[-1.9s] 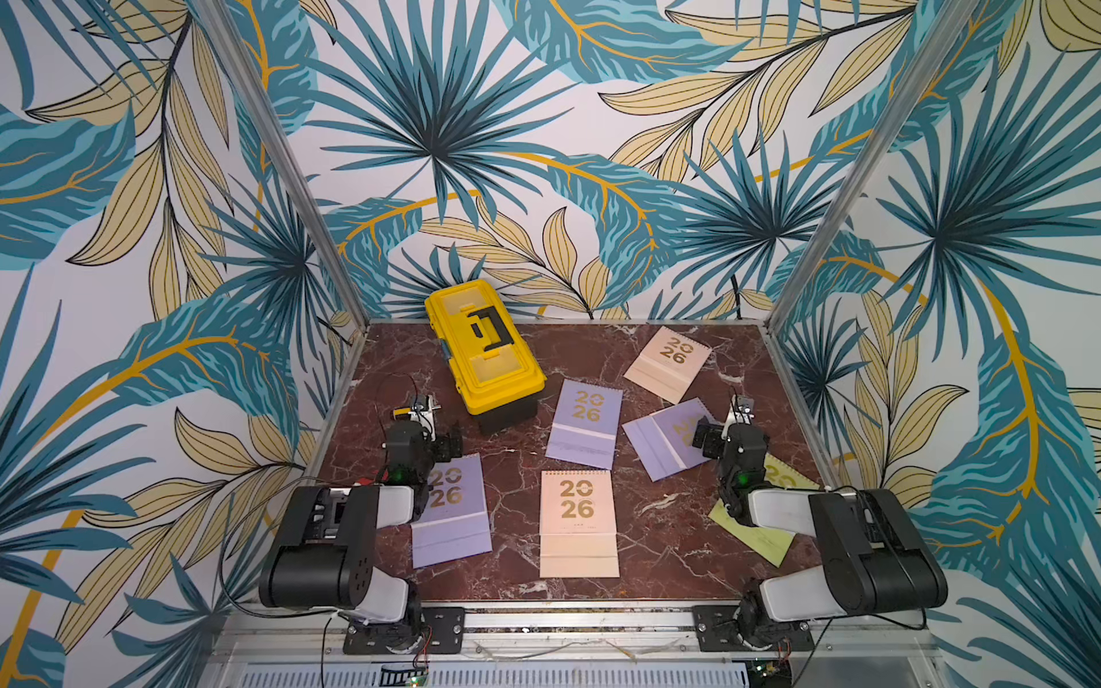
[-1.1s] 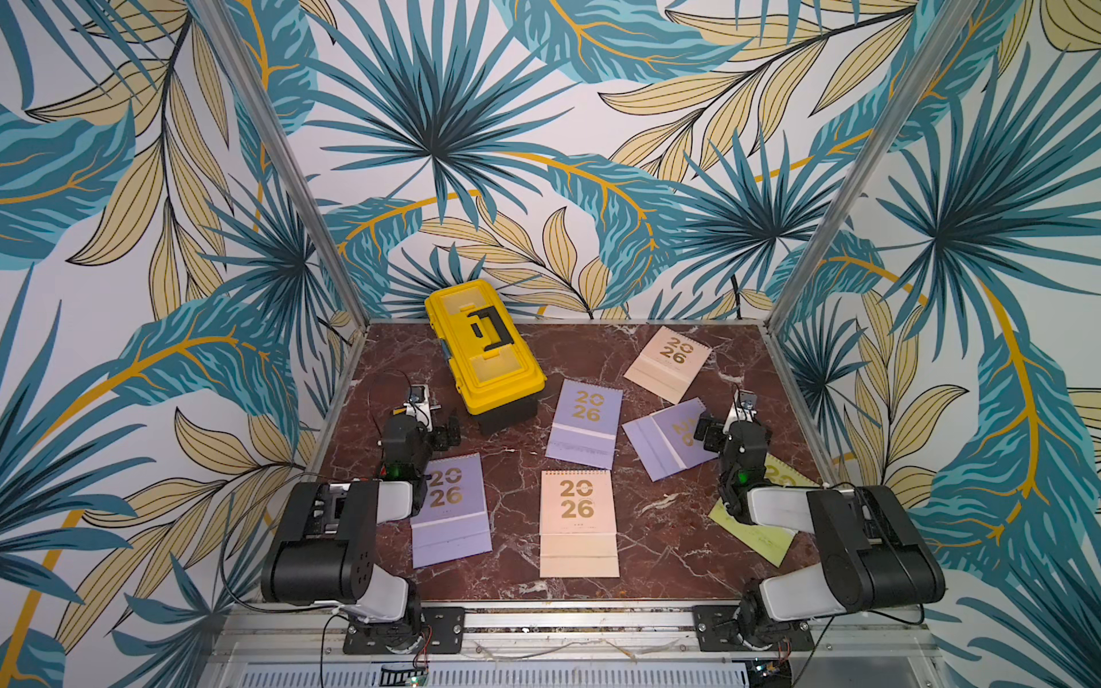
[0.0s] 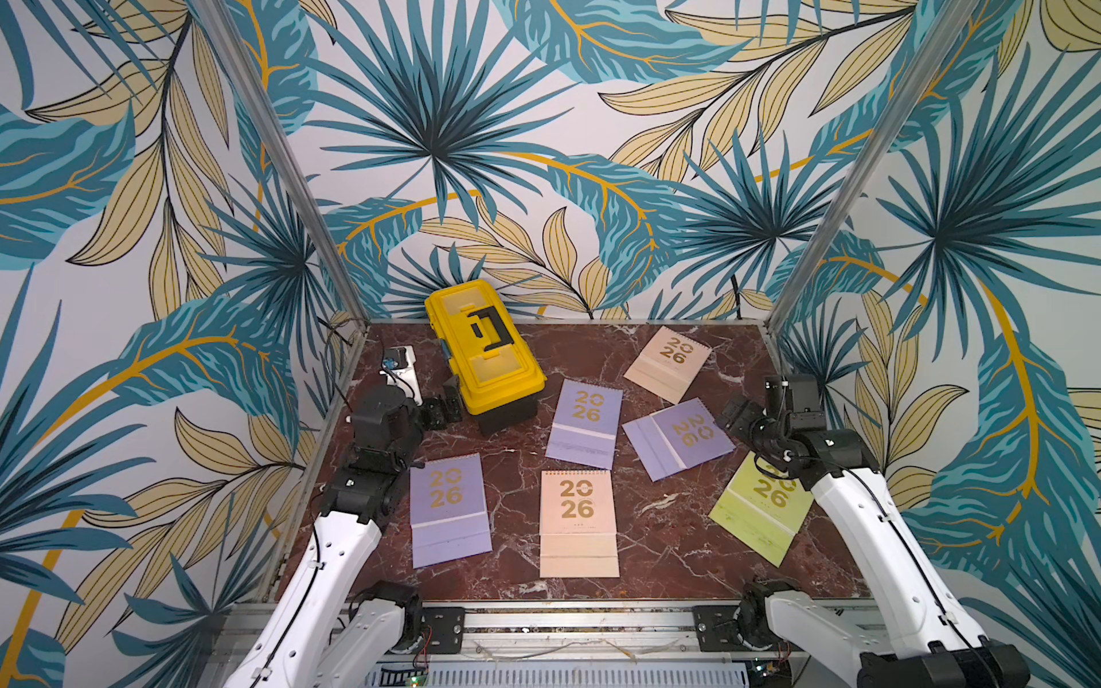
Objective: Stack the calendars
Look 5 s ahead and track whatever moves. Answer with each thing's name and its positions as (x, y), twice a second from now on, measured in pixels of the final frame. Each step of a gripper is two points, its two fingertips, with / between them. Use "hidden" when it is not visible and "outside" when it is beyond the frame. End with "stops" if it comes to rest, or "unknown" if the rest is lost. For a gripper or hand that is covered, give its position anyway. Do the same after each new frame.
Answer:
robot's left gripper: (408, 383)/(457, 378) (477, 418)/(525, 421) (527, 421)/(574, 430) (568, 405)/(588, 413) (566, 418)/(566, 418) (552, 425)/(552, 425) (550, 430)/(551, 430) stops
robot's right gripper: (722, 411)/(762, 439) (673, 439)/(706, 468) (639, 437)/(669, 464) (624, 407)/(651, 434) (617, 401)/(642, 428) (608, 408)/(631, 435) (604, 410)/(626, 438) (599, 406)/(618, 433) (603, 411)/(614, 431) (606, 412)/(613, 425) (608, 415)/(611, 422)

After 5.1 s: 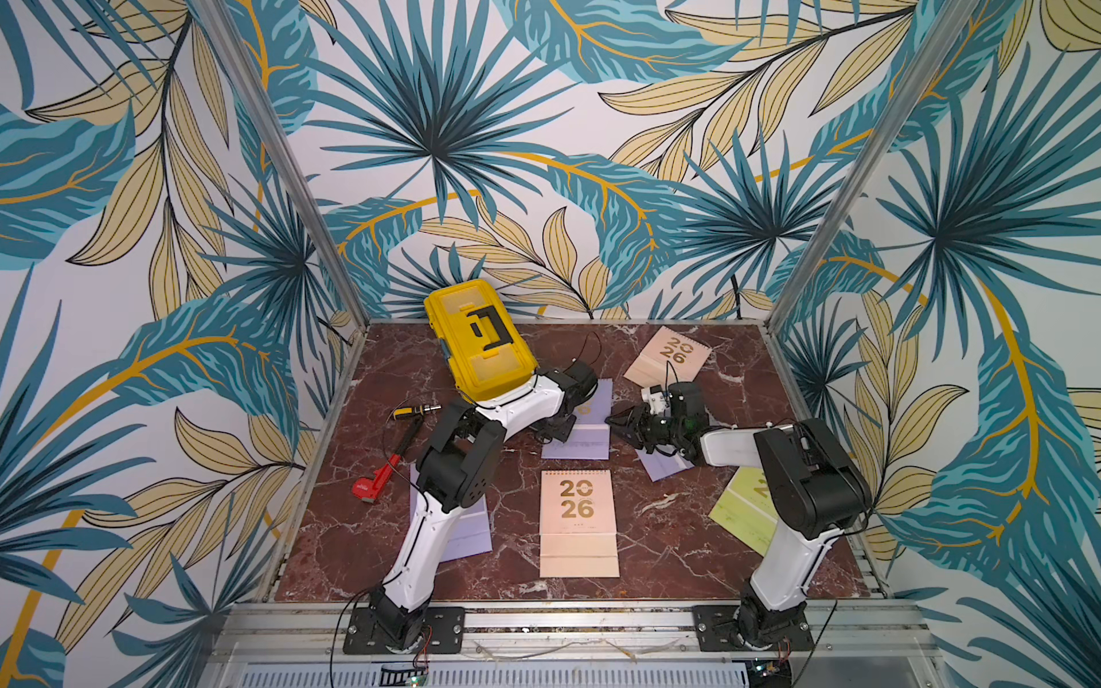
robot's left gripper: (544, 433)/(544, 433) (544, 434)/(545, 434) (546, 434)/(549, 435) (539, 432)/(551, 436) (549, 423)/(576, 430) (541, 432)/(575, 439) (548, 430)/(582, 435) (550, 433)/(585, 437) (551, 428)/(584, 428) stops

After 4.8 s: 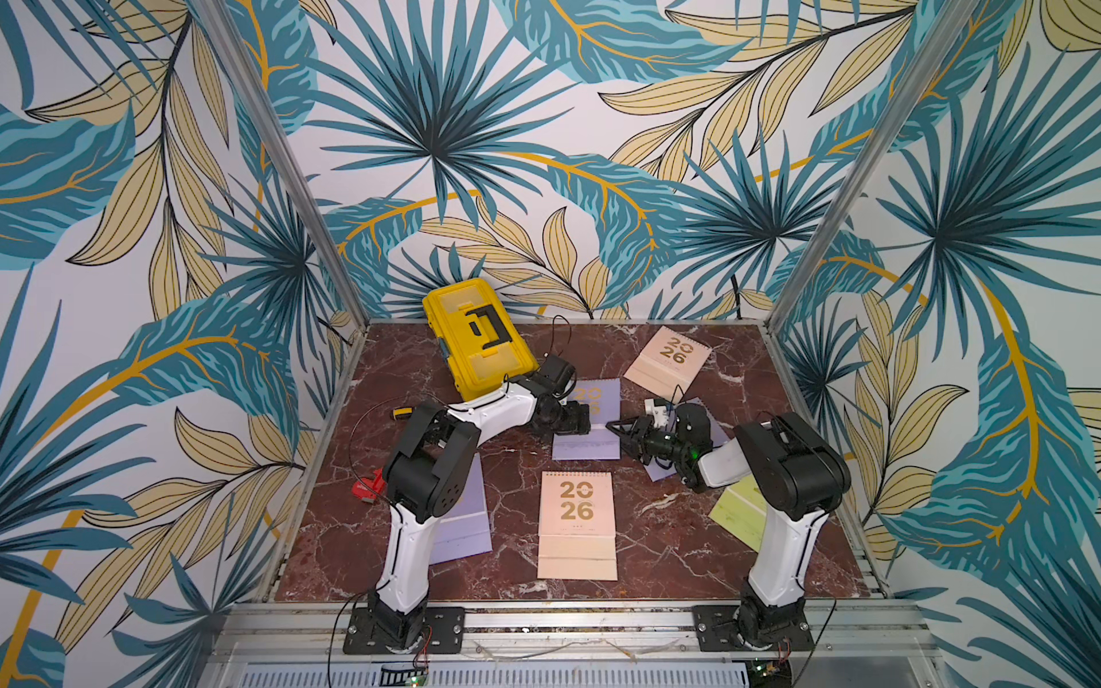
purple 2026 calendar: (587, 418) (588, 417) (594, 411) (605, 410) (614, 406) (614, 434) (600, 490) (591, 506) (583, 514) stops
robot's left gripper: (557, 431)/(590, 429) (559, 429)/(592, 427) (562, 414)/(596, 411) (571, 414)/(609, 413) (574, 417)/(613, 418) (550, 436)/(591, 434) (528, 458)/(568, 453) (521, 472)/(561, 465) (525, 474)/(564, 466) stops
robot's right gripper: (610, 425)/(612, 432) (613, 429)/(613, 429) (617, 422)/(618, 423) (630, 429)/(631, 429) (639, 420)/(639, 421) (641, 450)/(641, 450) (628, 508)/(628, 508) (618, 523)/(618, 523) (612, 529)/(613, 530) stops

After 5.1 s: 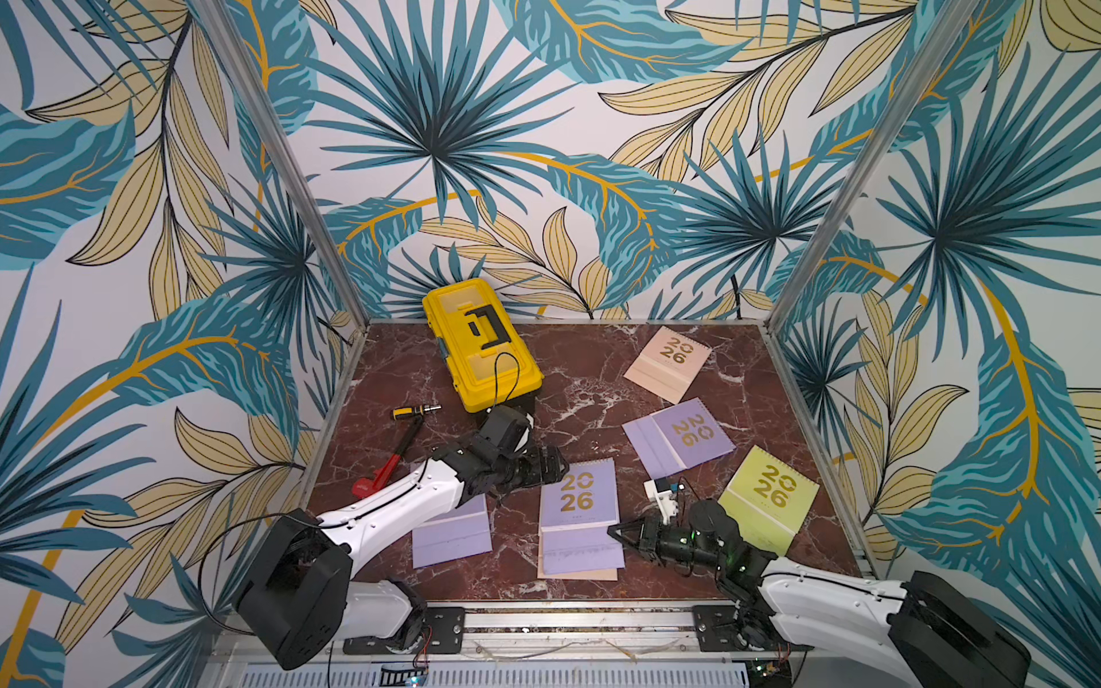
robot's left gripper: (530, 477)/(567, 468) (530, 476)/(568, 467) (530, 476)/(568, 467) (526, 495)/(564, 484) (503, 511)/(531, 501) (513, 525)/(513, 525) (527, 525)/(527, 525) (536, 525)/(537, 525) (528, 514)/(528, 514) (538, 486)/(539, 486) (540, 485)/(540, 485)
robot's right gripper: (608, 530)/(609, 530) (605, 528)/(605, 529) (604, 534)/(609, 538) (611, 519)/(620, 524) (630, 525)/(642, 530) (628, 529)/(635, 531) (620, 530)/(620, 530) (618, 532)/(618, 532) (623, 526)/(623, 526) (627, 495)/(628, 495) (617, 491)/(617, 491)

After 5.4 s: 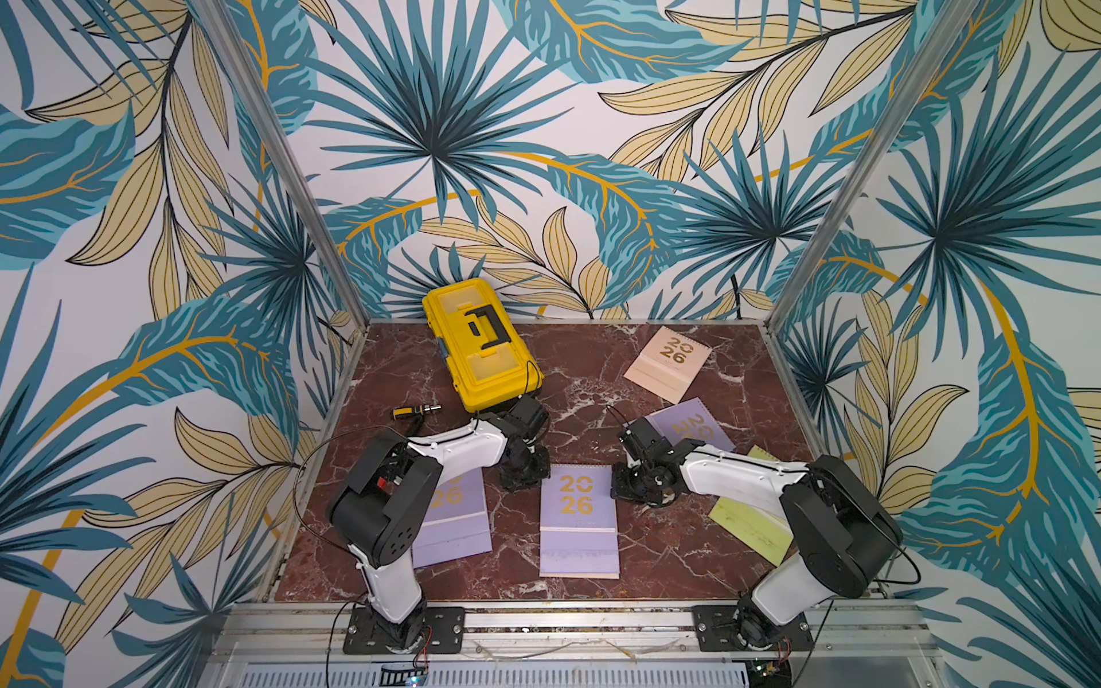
robot's left gripper: (541, 486)/(541, 486) (538, 485)/(539, 485) (530, 477)/(530, 477) (575, 437)/(575, 437) (620, 409)/(620, 409) (631, 413)/(632, 413) (635, 417)/(636, 417) (634, 415)/(634, 415) (632, 413)/(632, 413) (631, 412)/(632, 412) (638, 419)/(638, 419)
robot's right gripper: (614, 491)/(615, 491) (622, 487)/(623, 487) (670, 465)/(677, 468) (686, 462)/(711, 488) (696, 455)/(714, 489) (694, 443)/(708, 478) (691, 433)/(702, 467) (690, 422)/(695, 452) (690, 418)/(691, 442) (694, 410)/(693, 428) (687, 416)/(685, 430)

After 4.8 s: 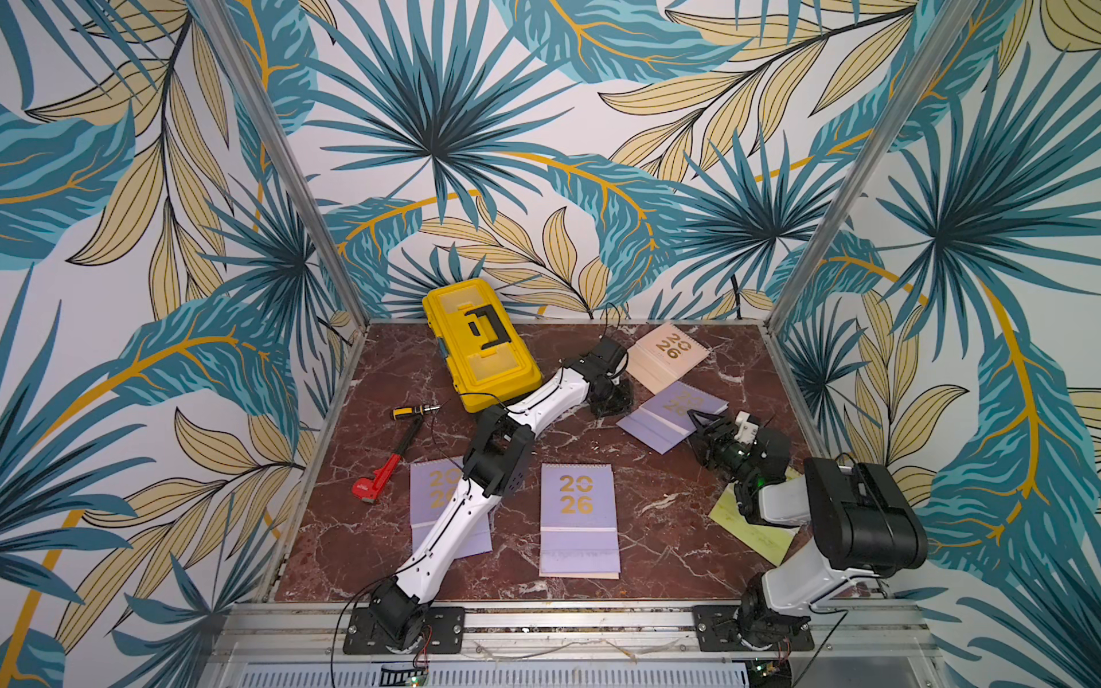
purple 2026 calendar: (673, 418) (679, 419) (681, 421) (683, 426) (655, 454) (620, 485) (595, 498) (584, 499) stops
robot's left gripper: (632, 413)/(632, 413) (639, 420)/(639, 420) (637, 420)/(637, 420) (636, 400)/(636, 400) (611, 417)/(612, 417) (586, 437)/(586, 437) (566, 451)/(567, 451) (544, 474)/(544, 473) (526, 484)/(527, 484) stops
robot's right gripper: (692, 412)/(690, 428) (686, 420)/(685, 429) (690, 428)/(691, 430) (693, 432)/(694, 435) (669, 463)/(670, 465) (638, 497)/(639, 498) (605, 506)/(606, 507) (599, 516)/(600, 517) stops

